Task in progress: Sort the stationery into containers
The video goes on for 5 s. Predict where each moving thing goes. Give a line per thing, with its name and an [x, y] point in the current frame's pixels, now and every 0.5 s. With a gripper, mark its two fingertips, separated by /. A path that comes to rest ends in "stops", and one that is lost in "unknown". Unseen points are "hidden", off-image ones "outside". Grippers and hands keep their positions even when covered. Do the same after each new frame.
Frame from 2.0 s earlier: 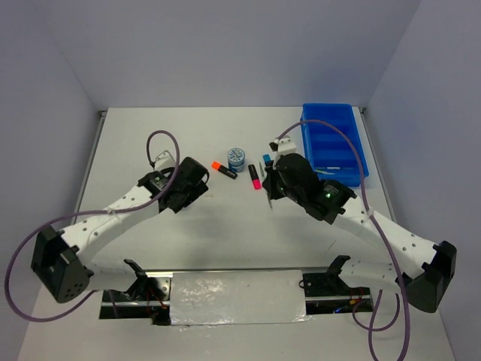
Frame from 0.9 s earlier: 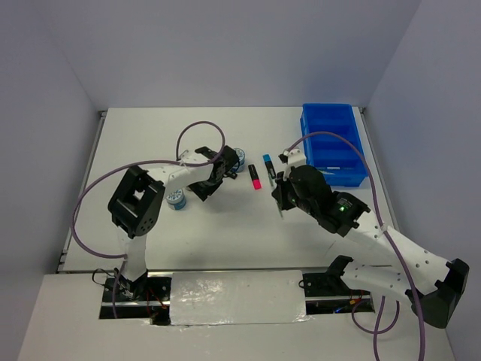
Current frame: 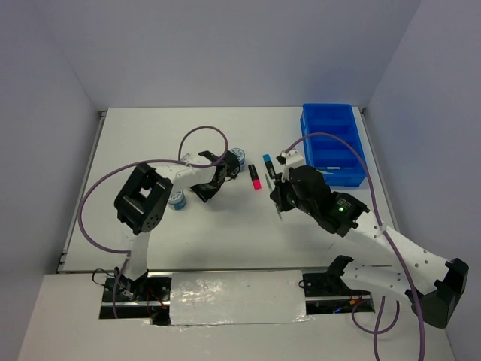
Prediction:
thin pale green pen: [274, 197] [273, 197] [273, 197] [272, 198] [267, 202] [248, 213] [234, 215] [229, 212] [228, 208] [228, 206] [229, 197]
small clear pen cap: hidden hidden hidden [208, 196] hidden [222, 178] [222, 178] [223, 178] [224, 178] [225, 179] [226, 175]
robot's left gripper: [201, 199]/[206, 193] [204, 198]/[206, 196] [205, 198]/[207, 196] [206, 196]/[208, 195] [222, 172]/[225, 171] [223, 175]/[225, 175] [219, 171]/[220, 172] [220, 172]/[221, 173] stops
robot's right gripper: [273, 194]/[273, 194] [272, 194]/[272, 194] [272, 195]/[272, 195] [272, 195]/[272, 195] [267, 197]/[267, 197] [247, 211]/[247, 211] [229, 218]/[229, 218] [227, 210]/[227, 210] [227, 206]/[227, 206] [227, 204]/[227, 204] [227, 196]/[227, 196]

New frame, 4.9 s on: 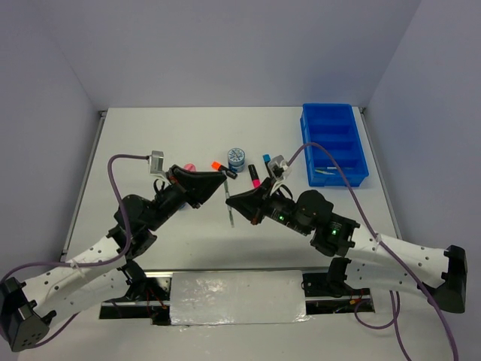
thin pale green pen: [228, 202] [231, 183] [227, 186] [228, 192] [225, 196] [225, 197] [224, 198] [224, 198] [220, 190] [215, 186] [214, 184]
small clear pen cap: [225, 180] [226, 162] [221, 164] [223, 171] [221, 177] [220, 177] [218, 178] hidden hidden hidden hidden
robot's left gripper: [223, 173]/[224, 175] [224, 174]/[229, 179] [227, 175]/[230, 179] [231, 184]/[231, 184] [225, 175]/[234, 189] [220, 170]/[228, 181] [221, 171]/[229, 182] [224, 174]/[226, 177] [221, 166]/[222, 167] [212, 161]/[213, 162] [219, 162]/[220, 163]
robot's right gripper: [227, 198]/[227, 198] [229, 183]/[229, 183] [225, 186]/[225, 186] [217, 198]/[222, 191] [218, 199]/[218, 197] [218, 199]/[219, 198] [217, 201]/[217, 200] [216, 201]/[217, 199] [212, 189]/[213, 187] [206, 182]/[207, 181] [205, 187]/[206, 186]

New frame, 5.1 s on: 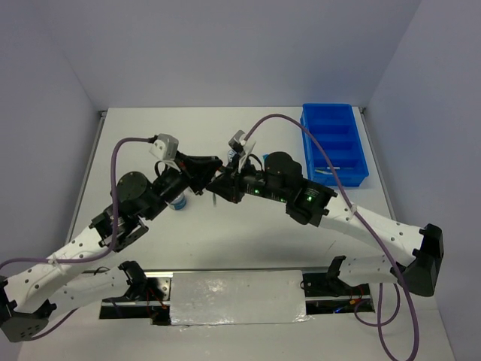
thin pale green pen: [214, 183] [245, 175] [330, 151] [344, 156] [341, 163] [335, 171] stops
small clear pen cap: hidden hidden [342, 138] hidden hidden hidden hidden hidden hidden hidden [348, 171]
black highlighter with blue cap: [269, 166] [269, 166] [269, 166] [269, 166] [269, 166] [269, 166] [269, 166] [269, 166] [269, 167] [268, 168] [293, 134]
robot's left gripper: [221, 161]/[223, 162] [179, 136]/[207, 134] [152, 194]/[181, 197] [161, 199]/[189, 204] [159, 199]/[187, 204] [158, 199]/[186, 203] [135, 195]/[165, 191] [140, 194]/[169, 192] [142, 194]/[171, 192] stops
robot's right gripper: [206, 185]/[207, 184] [218, 185]/[219, 184] [343, 150]/[344, 152] [347, 155]/[347, 156] [343, 160]/[344, 162] [341, 153]/[345, 166] [284, 110]/[308, 116] [262, 165]/[281, 161] [263, 166]/[277, 162] [265, 168]/[271, 167] [286, 134]/[292, 136]

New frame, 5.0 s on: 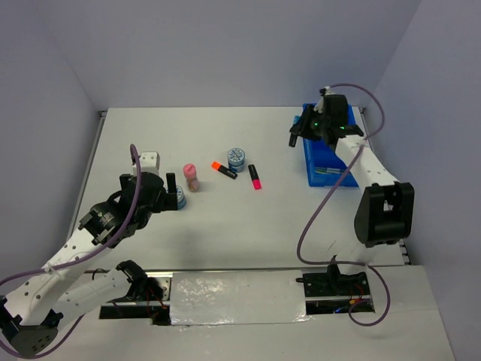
black highlighter with blue cap: [295, 131] [340, 143] [339, 150] hidden hidden hidden hidden hidden hidden hidden hidden
black highlighter with pink cap: [255, 177] [255, 177] [255, 177] [255, 177] [255, 177] [255, 177] [256, 177] [302, 158] [337, 147] [335, 149] [334, 152]
robot's right gripper: [291, 131]/[296, 133] [340, 140]/[343, 146] [341, 146]/[343, 153] [330, 133]/[339, 153] [252, 140]/[272, 139] [249, 178]/[265, 173] [252, 178]/[258, 177] [315, 136]/[320, 141] [336, 145]/[337, 151] [336, 142]/[336, 154] [306, 116]/[316, 129]

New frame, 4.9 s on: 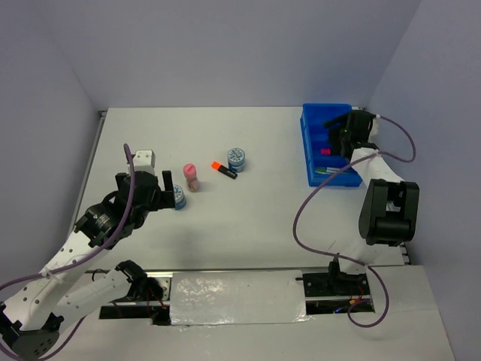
black highlighter with orange cap: [225, 170] [225, 170] [225, 170] [224, 170] [220, 173] [223, 159] [339, 148] [336, 151] hidden hidden [325, 156]
robot's left gripper: [141, 192]/[170, 190] [132, 193]/[161, 188] [133, 192]/[162, 188] [133, 192]/[163, 188] [134, 192]/[163, 188] [134, 192]/[163, 188] [133, 192]/[162, 188] [134, 192]/[163, 188] [135, 192]/[165, 189] stops
robot's right gripper: [322, 123]/[327, 138] [211, 159]/[226, 148] [217, 173]/[230, 159] [215, 174]/[226, 161] [218, 178]/[221, 175] [217, 153]/[222, 150] [337, 144]/[339, 150] [336, 147]/[337, 153] [329, 126]/[336, 147] [228, 111]/[252, 110] [231, 154]/[252, 147]

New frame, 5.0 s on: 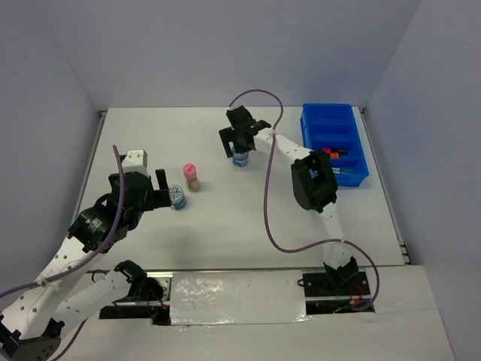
small blue jar with patterned lid: [240, 154] [240, 156] [306, 115] [321, 122] [321, 129] [320, 131] stops
robot's left gripper: [138, 191]/[167, 188] [138, 191]/[167, 188] [137, 191]/[166, 188] [139, 190]/[168, 188] [140, 190]/[169, 189] [141, 190]/[170, 189] [141, 190]/[170, 189] [126, 192]/[155, 186] [80, 209]/[104, 189] [87, 204]/[112, 186] [89, 202]/[115, 185]
robot's right gripper: [231, 154]/[252, 147] [233, 155]/[248, 150] [291, 113]/[309, 115] [320, 119]/[336, 124] [315, 121]/[331, 127] [314, 124]/[329, 129] [311, 123]/[332, 130] [262, 107]/[287, 108] [173, 193]/[195, 179] [163, 202]/[183, 187] [166, 204]/[182, 192]

